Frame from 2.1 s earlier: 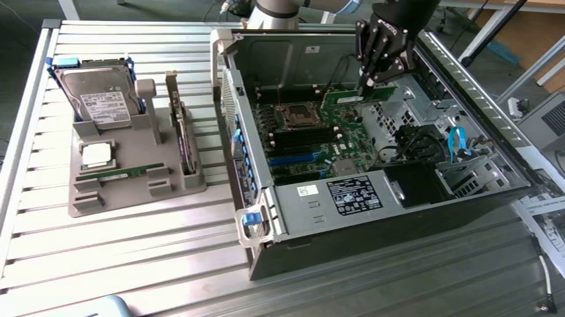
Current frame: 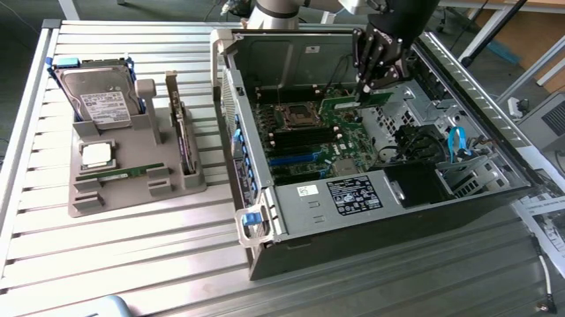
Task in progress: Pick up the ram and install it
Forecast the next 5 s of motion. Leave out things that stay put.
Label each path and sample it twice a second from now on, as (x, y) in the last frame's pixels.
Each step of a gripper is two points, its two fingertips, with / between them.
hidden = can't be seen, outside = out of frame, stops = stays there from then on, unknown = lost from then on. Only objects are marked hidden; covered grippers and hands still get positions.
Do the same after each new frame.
green RAM stick: (356, 102) (354, 104) (353, 107) (351, 109) (350, 111) (349, 112) (344, 111) (340, 111) (336, 112) (334, 114) (333, 117)
gripper: (342, 138)/(343, 139) (342, 141)/(342, 141) (341, 143)/(341, 144) (340, 146)/(340, 147) (339, 148)/(339, 149) (337, 150)/(338, 151) (333, 149)/(334, 150) (329, 146)/(329, 147) (326, 148)/(326, 149) (324, 152)/(324, 153) (323, 154)/(323, 155)

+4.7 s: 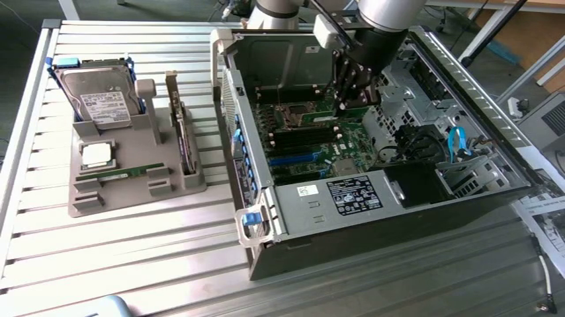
green RAM stick: (334, 115) (332, 118) (331, 121) (329, 123) (328, 126) (326, 128) (324, 131) (323, 134) (320, 137) (318, 135) (314, 134)
gripper: (324, 153)/(324, 154) (323, 155)/(323, 156) (322, 158)/(322, 159) (321, 161)/(321, 162) (320, 164)/(320, 165) (319, 166)/(319, 167) (318, 169)/(318, 170) (317, 172)/(317, 173) (316, 175)/(316, 176) (313, 172)/(313, 173) (309, 171)/(309, 172)

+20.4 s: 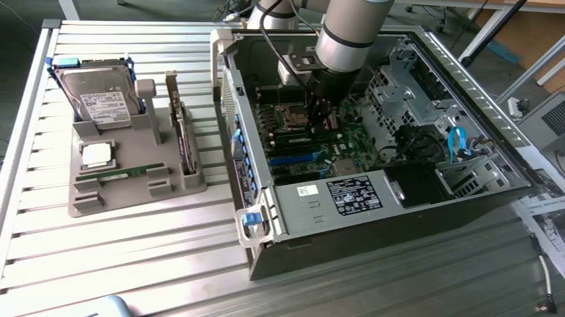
gripper: (299, 173)/(300, 177) (299, 172)/(300, 176) (300, 168)/(301, 172) (301, 165)/(301, 168) (301, 163)/(301, 166) (301, 163)/(301, 163) (301, 163)/(301, 163) (302, 161)/(302, 162) (303, 157)/(303, 157) stops

